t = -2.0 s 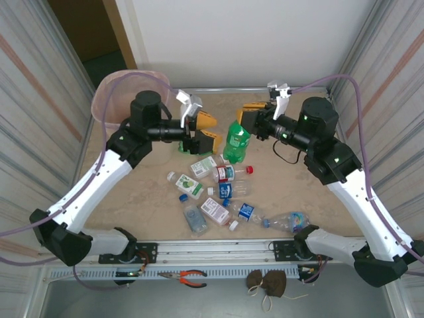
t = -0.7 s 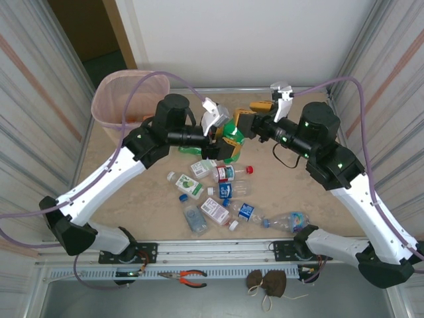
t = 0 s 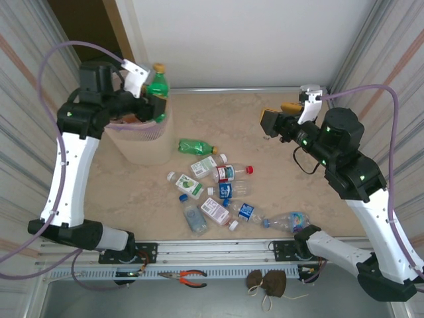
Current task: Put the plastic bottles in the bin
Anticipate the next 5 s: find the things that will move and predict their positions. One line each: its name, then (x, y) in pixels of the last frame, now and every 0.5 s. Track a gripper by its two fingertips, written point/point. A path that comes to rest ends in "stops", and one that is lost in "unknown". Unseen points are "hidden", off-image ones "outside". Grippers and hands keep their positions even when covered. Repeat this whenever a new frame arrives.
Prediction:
green bottle with yellow cap: (157, 94) (135, 98) (118, 103) (122, 110) (134, 116) stops
robot's left gripper: (157, 94)/(168, 102) (122, 89)/(135, 95) (113, 100)/(125, 105) (117, 113)/(130, 116) (116, 109)/(133, 112) (117, 94)/(135, 96) (136, 98)/(149, 103) (146, 113)/(157, 123) (147, 115)/(157, 127) stops
robot's right gripper: (265, 109)/(282, 106) (261, 110)/(278, 107) (256, 111)/(273, 107) (256, 112)/(273, 108) (255, 113)/(272, 109) (254, 115)/(271, 113) (246, 133)/(262, 133) (260, 152)/(269, 164) (255, 159)/(260, 171) (249, 163)/(252, 173) (248, 165)/(250, 173)

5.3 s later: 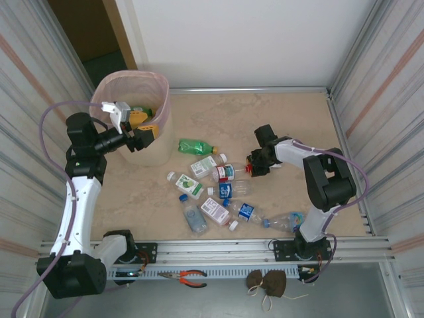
clear bottle with red cap and label: (230, 172) (238, 161) (247, 151) (240, 151) (234, 151) (232, 150) (231, 147) (196, 110) (149, 81) (147, 87) (146, 94)
robot's left gripper: (147, 116)/(157, 128) (147, 116)/(158, 128) (173, 114)/(181, 130) (214, 131)/(218, 148) (234, 139)/(235, 157) (238, 145)/(237, 159) (236, 142)/(236, 155) (198, 106)/(205, 117) (147, 80)/(157, 77) (137, 89)/(143, 77) (141, 103)/(144, 87)
robot's right gripper: (249, 166)/(251, 172) (261, 150)/(264, 156) (269, 122)/(274, 125) (249, 121)/(255, 119) (236, 128)/(241, 123) (236, 127)/(241, 121) (239, 127)/(253, 113) (256, 124)/(273, 112) (253, 123)/(270, 112) (250, 122)/(268, 111) (257, 121)/(275, 111)

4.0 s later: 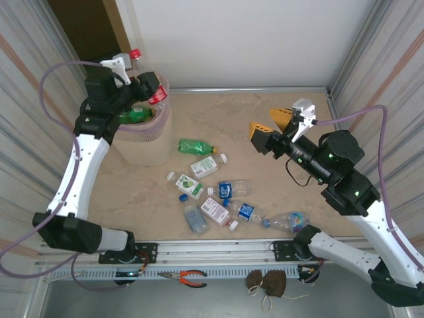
clear bottle with red cap and label: (149, 81) (147, 87) (146, 94) (145, 100) (145, 101) stops
clear bottle with light blue label: (288, 222) (288, 222) (288, 222) (288, 222) (288, 222) (288, 222) (288, 222) (288, 222) (289, 222) (290, 217) (289, 203)
robot's left gripper: (146, 80)/(157, 76) (137, 90)/(143, 78) (141, 103)/(144, 87) (136, 100)/(138, 81) (137, 85)/(140, 71) (140, 85)/(147, 74) (141, 107)/(150, 99) stops
robot's right gripper: (253, 123)/(270, 112) (251, 122)/(268, 111) (257, 121)/(276, 111) (260, 122)/(278, 112) (257, 121)/(276, 112) (265, 138)/(285, 140) (275, 187)/(285, 204) (269, 204)/(274, 224) (268, 214)/(274, 232) (274, 212)/(277, 225) (272, 200)/(277, 208)

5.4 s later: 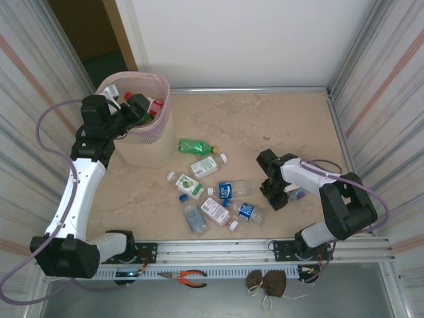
clear bottle with light blue label: (289, 192) hidden hidden hidden (233, 119) (231, 119) (230, 119) (228, 120) (196, 97) (150, 82) (138, 90)
robot's left gripper: (140, 108)/(148, 100) (140, 108)/(148, 100) (147, 107)/(155, 100) (176, 103)/(183, 102) (210, 108)/(215, 121) (230, 112)/(230, 133) (236, 117)/(235, 134) (236, 117)/(236, 132) (203, 92)/(209, 101) (146, 78)/(155, 75) (123, 96)/(128, 82)
robot's right gripper: (267, 197)/(274, 206) (268, 199)/(274, 207) (272, 191)/(277, 196) (249, 158)/(256, 158) (234, 149)/(238, 145) (224, 150)/(227, 144) (225, 151)/(228, 145) (226, 152)/(231, 142) (235, 153)/(244, 136) (238, 151)/(250, 135) (239, 150)/(251, 134)

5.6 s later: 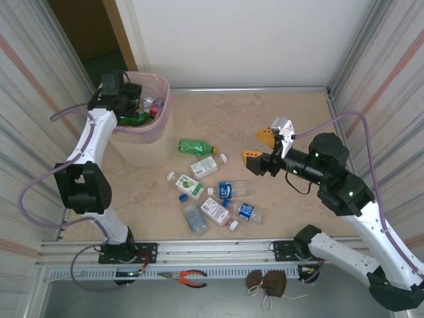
clear bottle with light blue label: (134, 104) (136, 107) (137, 110) (138, 113) stops
crumpled green bottle with yellow cap: (197, 147) (197, 147) (197, 147) (197, 147) (197, 147) (197, 147) (196, 147) (204, 140) (231, 136) (248, 143) (249, 146)
robot's left gripper: (137, 108)/(140, 92) (131, 100)/(132, 80) (135, 95)/(137, 82) (139, 99)/(141, 87) (136, 86)/(141, 75) (140, 99)/(149, 94) (137, 100)/(146, 97) (138, 102)/(147, 99) (139, 103)/(148, 98) (143, 105)/(151, 100) (144, 106)/(151, 100)
robot's right gripper: (243, 151)/(256, 135) (243, 151)/(256, 135) (242, 151)/(255, 135) (238, 146)/(252, 136) (224, 150)/(235, 140) (207, 150)/(213, 137) (193, 152)/(197, 138) (197, 146)/(200, 136) (224, 135)/(232, 128) (243, 144)/(255, 141) (243, 153)/(257, 149)

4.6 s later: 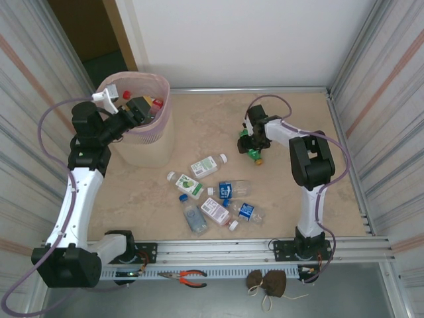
crumpled green bottle with yellow cap: (250, 146) (249, 146) (250, 142) (241, 128) (233, 119) (230, 118) (224, 115) (214, 108) (189, 94) (134, 81) (118, 99)
robot's left gripper: (144, 106)/(151, 101) (144, 107)/(151, 101) (151, 107)/(158, 103) (180, 101)/(187, 101) (209, 102)/(215, 111) (226, 110)/(230, 119) (228, 111)/(231, 120) (227, 110)/(230, 117) (187, 85)/(194, 89) (127, 73)/(141, 77) (111, 90)/(124, 94)
robot's right gripper: (243, 150)/(257, 146) (244, 154)/(257, 150) (244, 155)/(256, 152) (234, 135)/(246, 129) (224, 133)/(234, 122) (221, 134)/(231, 123) (219, 135)/(229, 123) (218, 136)/(231, 122) (235, 140)/(252, 122) (236, 140)/(254, 122) (232, 139)/(249, 122)

